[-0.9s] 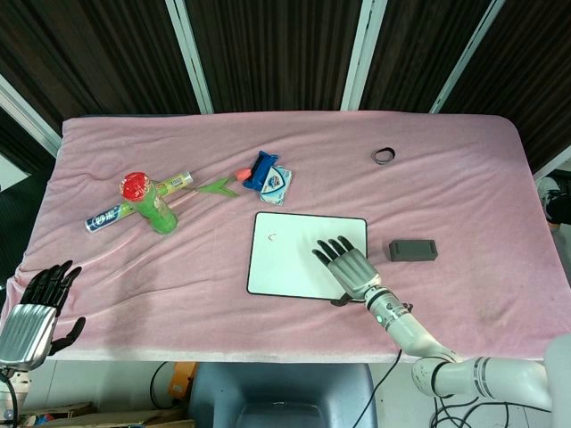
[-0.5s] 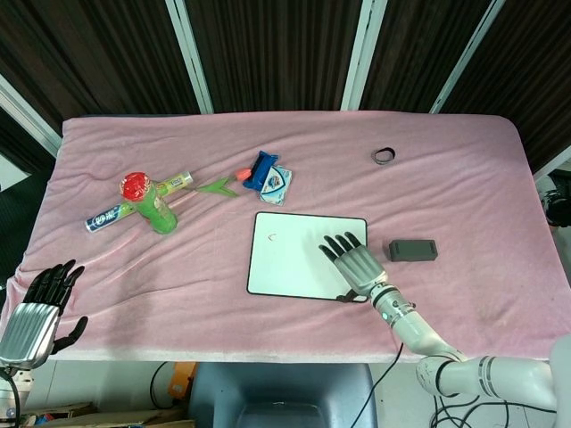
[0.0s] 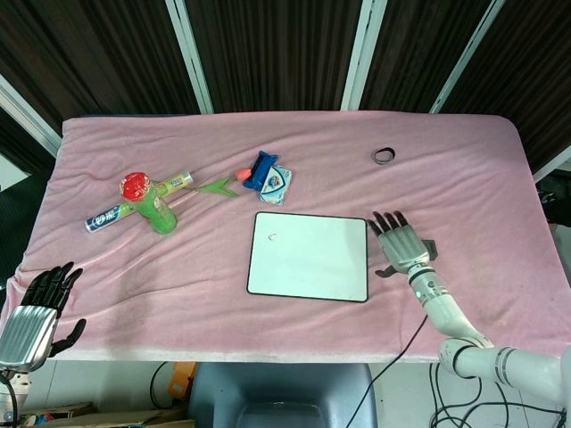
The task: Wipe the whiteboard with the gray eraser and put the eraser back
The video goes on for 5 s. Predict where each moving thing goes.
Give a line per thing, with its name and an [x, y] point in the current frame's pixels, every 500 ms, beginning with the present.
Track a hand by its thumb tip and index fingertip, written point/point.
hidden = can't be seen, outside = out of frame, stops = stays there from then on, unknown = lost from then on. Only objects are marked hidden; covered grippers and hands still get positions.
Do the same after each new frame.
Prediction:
gray eraser: [413, 251] [413, 251] [413, 251] [414, 253] [414, 254] [392, 238] [338, 227] [303, 230] [287, 236] [278, 239] [288, 234]
left robot hand: [84, 320]/[81, 269] [83, 320]/[81, 269] [80, 318]/[78, 267] [80, 318]/[77, 267] [80, 318]/[77, 267] [78, 317]/[75, 266] [74, 314]/[68, 263] [67, 310]/[59, 260] stops
right robot hand: [376, 272]/[368, 220] [394, 268]/[391, 222] [397, 264]/[399, 235] [399, 263]/[404, 240] [397, 263]/[404, 241] [374, 245]/[382, 223] [320, 234]/[326, 213] [285, 237]/[289, 217] [270, 243]/[273, 223] [261, 247]/[263, 227] [271, 241]/[272, 221]

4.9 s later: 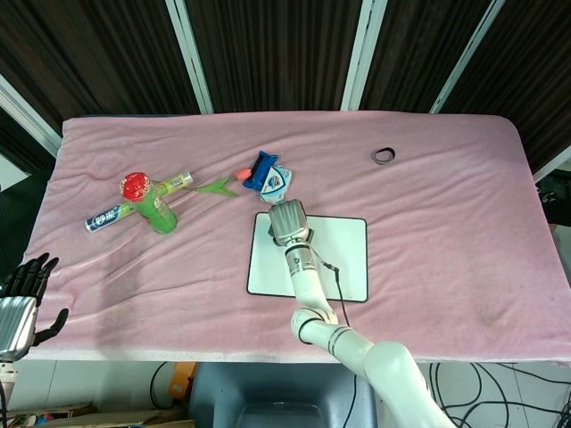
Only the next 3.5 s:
gray eraser: [291, 233] [278, 237] [295, 228] [325, 228] [394, 263] [412, 277] [416, 273] [416, 273]
right robot hand: [274, 240]/[275, 220] [261, 245]/[262, 225] [278, 236]/[279, 215] [307, 237]/[309, 215] [375, 274]/[377, 248] [394, 289]/[396, 260] [409, 299]/[402, 243] [452, 302]/[463, 242]

